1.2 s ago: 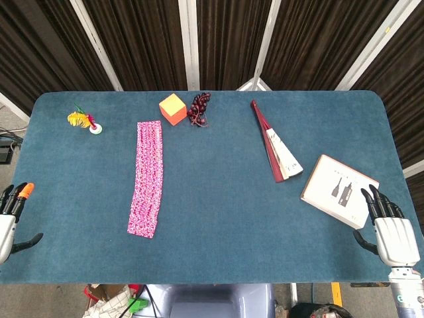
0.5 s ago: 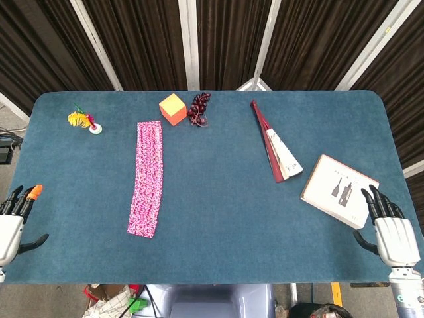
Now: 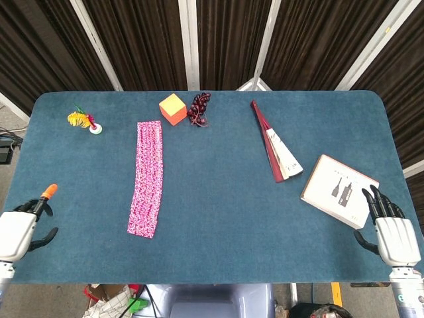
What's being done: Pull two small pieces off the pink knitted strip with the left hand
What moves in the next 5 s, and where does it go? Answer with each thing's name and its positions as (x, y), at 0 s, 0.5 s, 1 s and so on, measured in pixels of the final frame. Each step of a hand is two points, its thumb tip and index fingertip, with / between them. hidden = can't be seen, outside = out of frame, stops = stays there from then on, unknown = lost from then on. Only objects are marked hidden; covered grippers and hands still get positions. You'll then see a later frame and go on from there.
pink patterned card: (142, 226) (142, 226) (142, 226) (142, 226) (137, 227) (118, 228) (95, 227) (85, 227) stops
pink patterned card: (142, 223) (142, 223) (142, 223) (142, 223) (142, 223) (140, 223) (140, 223) (140, 223) (140, 223) (141, 224) (140, 233)
left robot hand: (57, 229)/(55, 185) (83, 225)/(99, 199) (120, 245)/(137, 225) (125, 248)/(142, 229) (121, 249)/(137, 229) (102, 251)/(119, 231) (79, 248)/(94, 227) (84, 243)/(101, 221) (109, 241)/(127, 220) (122, 244)/(138, 224) (121, 253)/(138, 234)
right robot hand: (356, 231)/(363, 189) (356, 231)/(364, 189) (358, 231)/(367, 188) (360, 230)/(369, 187) (361, 230)/(370, 187) (361, 230)/(370, 187) (360, 230)/(369, 188) (359, 230)/(369, 188) (361, 230)/(371, 187) stops

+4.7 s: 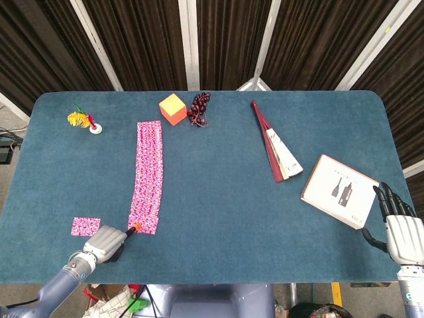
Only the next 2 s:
pink patterned card: (143, 225) (138, 238) (138, 253) (138, 262) (138, 262)
left robot hand: (123, 245)/(140, 225) (119, 258)/(136, 239) (116, 271)/(136, 252) (106, 269)/(124, 241) (93, 255)/(107, 211)

